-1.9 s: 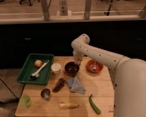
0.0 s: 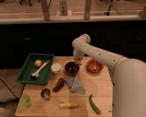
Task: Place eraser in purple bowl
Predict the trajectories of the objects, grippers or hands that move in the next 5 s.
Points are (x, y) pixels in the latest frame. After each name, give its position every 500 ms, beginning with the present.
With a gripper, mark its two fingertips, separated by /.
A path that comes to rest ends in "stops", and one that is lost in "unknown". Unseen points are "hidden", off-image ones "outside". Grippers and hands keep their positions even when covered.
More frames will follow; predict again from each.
robot's right gripper: (78, 60)/(77, 60) (78, 60)/(77, 60) (78, 61)/(77, 61) (79, 63)/(72, 63) (80, 67)/(67, 68) (79, 69)/(66, 70) (78, 67)/(65, 68) (77, 66)/(64, 67) (79, 67)/(65, 68) (80, 67)/(67, 69) (79, 68)/(66, 69)

